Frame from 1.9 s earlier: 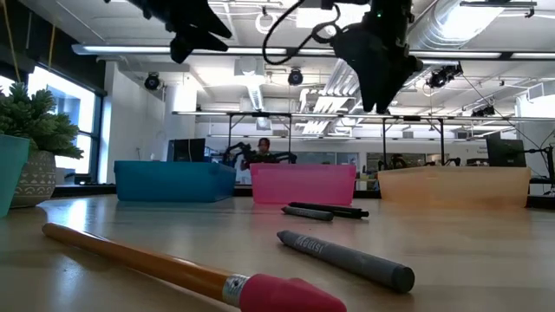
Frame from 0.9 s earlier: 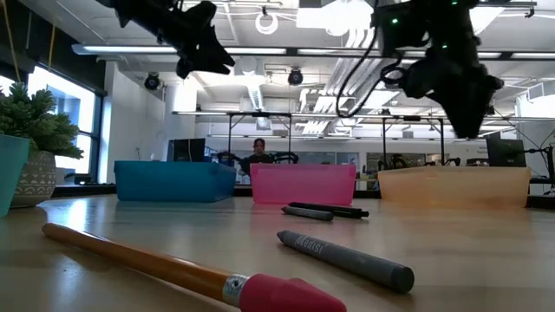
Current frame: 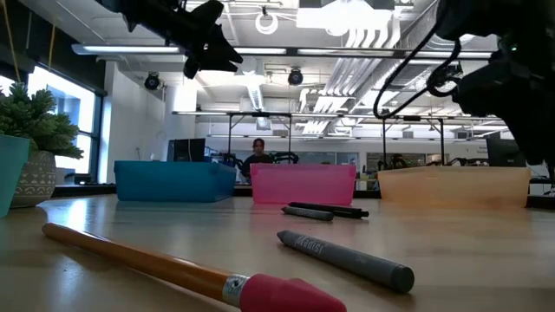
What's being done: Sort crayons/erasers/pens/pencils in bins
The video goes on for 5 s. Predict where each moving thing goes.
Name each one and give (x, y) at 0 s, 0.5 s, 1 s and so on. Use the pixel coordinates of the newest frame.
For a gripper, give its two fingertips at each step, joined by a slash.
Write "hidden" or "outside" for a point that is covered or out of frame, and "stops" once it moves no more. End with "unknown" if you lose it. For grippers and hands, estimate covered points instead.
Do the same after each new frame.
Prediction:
gray crayon: hidden hidden hidden hidden (551, 209) (479, 188) (376, 132) (343, 104) (328, 98) (310, 140) hidden
robot's left gripper: (237, 68)/(241, 62) (237, 68)/(241, 61) (237, 68)/(241, 61) (237, 69)/(241, 62) (230, 77)/(234, 71) (214, 96)/(218, 91) (204, 105)/(208, 100) (203, 105)/(207, 101) (204, 105)/(207, 100) (207, 103)/(210, 98) (212, 99)/(214, 92)
robot's right gripper: (540, 166)/outside outside outside outside outside (494, 198)/(495, 199) (360, 130)/(360, 130) (336, 98)/(336, 98) (323, 100)/(324, 100) (302, 144)/(302, 145) (308, 175)/(308, 175)

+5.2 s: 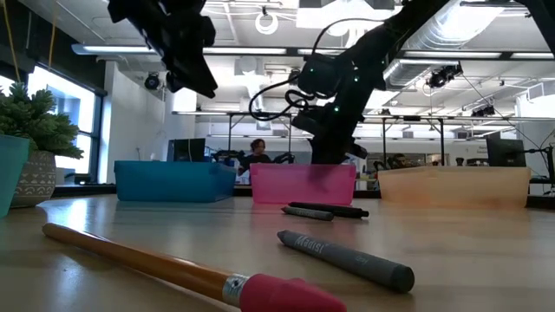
robot's left gripper: (213, 96)/(215, 89) (213, 92)/(213, 84) (215, 86)/(208, 75) (207, 75)/(195, 64) (192, 49)/(170, 27) (148, 68)/(111, 38) (123, 74)/(63, 33) (123, 137)/(60, 114) (125, 154)/(63, 139) (105, 211)/(30, 214) (105, 253)/(40, 269)
robot's right gripper: (312, 181)/(312, 181) (308, 180)/(316, 183) (312, 157)/(321, 158) (343, 130)/(350, 131) (366, 99)/(375, 103) (371, 94)/(380, 99) stops

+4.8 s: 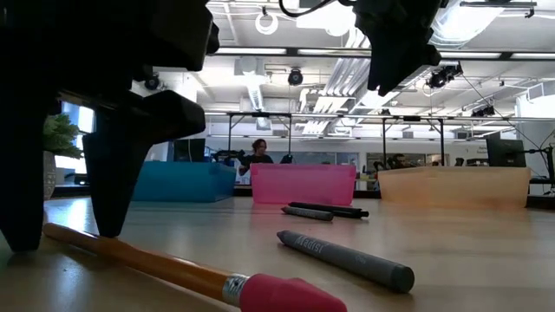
yellow pencil with pink eraser cap: (195, 274) (196, 270) (196, 267) (195, 267) (188, 268) (180, 265) (172, 261) (162, 243) (165, 232) (166, 228) (166, 228)
robot's left gripper: (106, 241)/(31, 254) (85, 260)/(47, 269) (28, 273)/(26, 274) (34, 246)/(33, 246) (41, 208)/(40, 208) (60, 213)/(60, 213) (69, 247)/(65, 248) (102, 232)/(99, 233) (121, 221)/(94, 227) (202, 171)/(176, 172) (244, 160)/(213, 158)
robot's right gripper: (372, 91)/(380, 96) (381, 82)/(389, 88) (394, 70)/(403, 77) (423, 46)/(425, 56) (460, 19)/(457, 35) (469, 12)/(465, 30) (463, 13)/(461, 30) stops

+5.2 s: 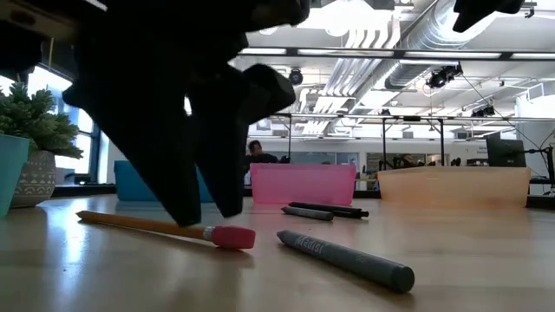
yellow pencil with pink eraser cap: (166, 228) (166, 228) (147, 231) (179, 162) (254, 76) (294, 50) (318, 34) (319, 23) (320, 11) (318, 15) (316, 19)
robot's left gripper: (230, 213)/(196, 219) (230, 249)/(200, 261) (213, 256)/(209, 258) (255, 153)/(254, 154) (333, 23)/(333, 22) outside outside outside outside outside outside
robot's right gripper: (460, 15)/(459, 31) (459, 15)/(458, 31) (459, 15)/(458, 31) (469, 13)/(467, 30) outside/(484, 16) outside/(447, 4) outside/(395, 4) outside outside outside outside/(324, 1)

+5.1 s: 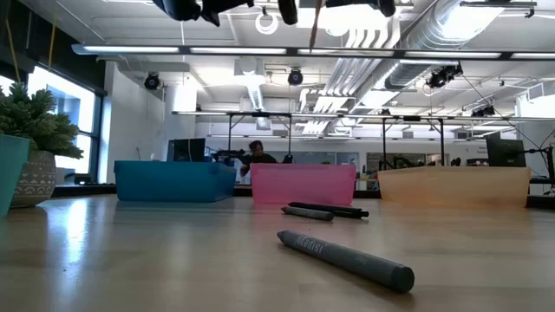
yellow pencil with pink eraser cap: (316, 20) (314, 24) (313, 28) (321, 35) (344, 54) (386, 93) (414, 116) (420, 147) hidden hidden hidden
robot's left gripper: outside outside outside outside (320, 25)/(321, 13) (305, 58)/(307, 50) (294, 77)/(298, 74) (285, 85)/(290, 84) (274, 91)/(279, 91) (254, 69)/(260, 68) (234, 68)/(240, 67)
robot's right gripper: outside/(325, 4) outside/(322, 6) (310, 5)/(313, 10) (314, 13)/(315, 14) (336, 45)/(336, 45) (380, 89)/(380, 89) (407, 112)/(407, 112) (420, 152)/(420, 152) (427, 165)/(428, 165) (433, 174)/(433, 174) (431, 174)/(438, 174)

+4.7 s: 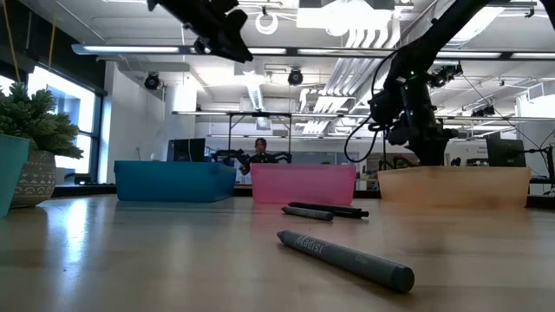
robot's left gripper: (246, 61)/(252, 60) (231, 74)/(236, 73) (236, 72)/(240, 69) (239, 70)/(242, 67) (245, 62)/(250, 58) stops
robot's right gripper: (433, 175)/(436, 175) (427, 167)/(435, 166) (417, 141)/(425, 141) (428, 136)/(436, 134) (392, 128)/(401, 129) (387, 133)/(395, 133) (414, 154)/(422, 152) (416, 168)/(424, 167) (420, 174)/(428, 172) (428, 176)/(435, 173) (430, 176)/(437, 173)

